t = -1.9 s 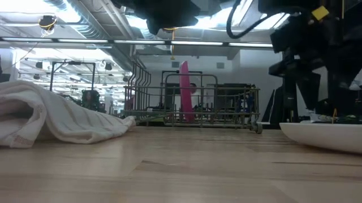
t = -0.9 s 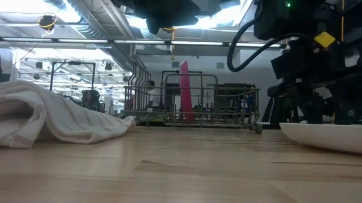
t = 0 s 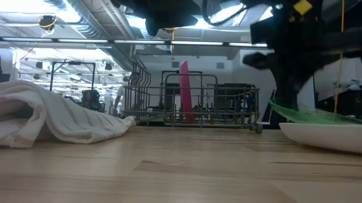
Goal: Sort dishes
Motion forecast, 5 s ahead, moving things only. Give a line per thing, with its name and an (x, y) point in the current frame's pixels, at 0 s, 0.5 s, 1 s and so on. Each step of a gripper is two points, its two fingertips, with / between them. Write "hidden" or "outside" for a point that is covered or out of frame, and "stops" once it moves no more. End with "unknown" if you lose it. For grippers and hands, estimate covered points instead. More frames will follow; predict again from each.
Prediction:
translucent green plate: (319, 116) (289, 81) (260, 45) (234, 32) (226, 45) (227, 58) (225, 73) (225, 81) (226, 89) (227, 99) (227, 99)
robot's left gripper: (197, 22)/(199, 13) (197, 23)/(199, 12) (187, 42)/(192, 38) (179, 58)/(184, 54) (179, 58)/(185, 54) (177, 59)/(184, 55) (177, 61)/(183, 58) stops
robot's right gripper: (283, 106)/(283, 106) (254, 53)/(254, 53) (245, 15)/(245, 15) (226, 10)/(226, 10) (214, 28)/(214, 28) (221, 42)/(221, 42) (219, 61)/(219, 61) (221, 67)/(221, 67) (220, 77)/(220, 77) (221, 91)/(221, 91) (221, 100)/(217, 98)

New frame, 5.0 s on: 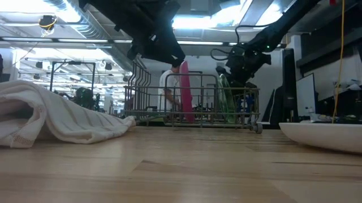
white plate: (335, 136) (335, 136) (335, 136) (335, 136) (335, 136) (335, 136) (335, 136) (336, 136) (343, 128) (304, 84) (238, 27)
robot's left gripper: (176, 62)/(183, 58) (176, 62)/(183, 58) (176, 62)/(183, 58) (176, 63)/(183, 59) (169, 71)/(176, 68) (169, 71)/(175, 68) (169, 71)/(176, 68) (169, 71)/(176, 68) (169, 71)/(176, 68) (151, 84)/(157, 83) (146, 86)/(152, 85)
robot's right gripper: (221, 100)/(217, 98) (231, 97)/(226, 95) (249, 79)/(245, 80) (264, 69)/(261, 73) (316, 74)/(307, 81) (322, 109)/(307, 113) (316, 131)/(300, 132) (318, 137)/(301, 138) (302, 130)/(299, 130) (255, 68)/(254, 68) outside

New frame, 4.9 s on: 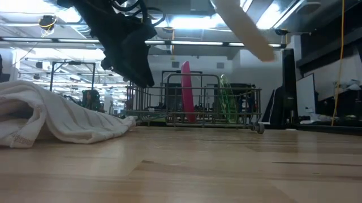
white plate: (240, 26) (227, 33) (213, 39) (205, 55) (207, 76) (210, 81) (207, 83) (202, 85) (198, 87) (201, 89) (203, 90)
robot's right gripper: (215, 3)/(214, 3) outside outside (200, 39)/(200, 39) (200, 54)/(200, 54) (203, 62)/(202, 62) (199, 59)/(198, 59) (193, 64)/(192, 64) (194, 68)/(193, 67) (198, 75)/(197, 74) (207, 79)/(206, 78)

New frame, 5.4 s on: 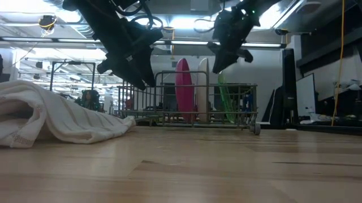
striped white kitchen towel: (54, 115) (54, 115) (54, 115) (54, 115) (54, 115) (54, 115) (60, 118) (71, 123) (74, 124) (79, 126) (79, 126)
robot's left gripper: (145, 88)/(154, 86) (140, 85)/(147, 81) (93, 72)/(98, 69) (61, 85)/(63, 86) (27, 114)/(29, 116) (27, 116)/(33, 118) (20, 123)/(27, 124) (8, 127)/(18, 126) (21, 128)/(31, 125) (40, 128)/(50, 123) (44, 127)/(54, 123)
robot's right gripper: (215, 73)/(214, 72) (234, 61)/(233, 61) (246, 59)/(244, 60) (243, 58)/(241, 59) (242, 59)/(240, 59) (241, 59)/(239, 59) (241, 59)/(239, 59) (238, 59)/(236, 59) (228, 30)/(225, 30) (216, 33)/(211, 32) (188, 23)/(183, 22)

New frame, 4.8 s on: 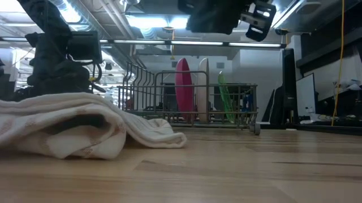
striped white kitchen towel: (79, 126) (80, 126) (84, 128) (83, 129) (83, 127) (83, 128) (82, 127) (81, 125) (71, 116) (105, 117) (112, 117)
robot's left gripper: (41, 128)/(51, 123) (42, 127)/(55, 123) (43, 126)/(56, 120) (40, 124)/(50, 116) (34, 126)/(45, 118) (30, 129)/(41, 122) (30, 129)/(41, 122) (32, 129)/(43, 122) (26, 130)/(39, 123) stops
robot's right gripper: (191, 28)/(186, 26) (176, 63)/(171, 61) (138, 138)/(134, 134) (121, 143)/(119, 140) (125, 136)/(125, 136) (127, 107)/(127, 107) (132, 78)/(131, 78) (101, 121)/(100, 120) (99, 122)/(98, 121) (117, 130)/(117, 130) (137, 104)/(137, 103)

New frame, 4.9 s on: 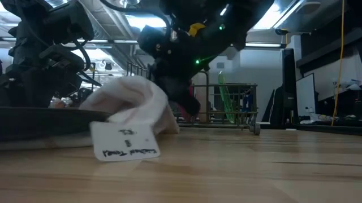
striped white kitchen towel: (112, 116) (113, 120) (114, 123) (114, 123) (114, 123) (108, 127) (103, 130) (101, 130) stops
black plate: (35, 124) (35, 124) (35, 124) (35, 124) (35, 124) (32, 123) (27, 113) (26, 93) (30, 77) (39, 79) (46, 86)
robot's left gripper: (25, 129)/(38, 122) (26, 129)/(39, 122) (26, 129)/(39, 122) (27, 129)/(40, 122) (29, 129)/(42, 122) (29, 129)/(42, 122) (27, 130)/(40, 124) outside/(7, 119) outside outside outside/(17, 114)
robot's right gripper: (134, 106)/(134, 105) (173, 115)/(172, 114) (167, 80)/(166, 79) (118, 71)/(116, 69) (92, 83)/(81, 61) (76, 135)/(67, 112) (78, 122)/(76, 119) (85, 113)/(84, 111) (108, 111)/(108, 109) (124, 113)/(124, 112) (129, 113)/(128, 111)

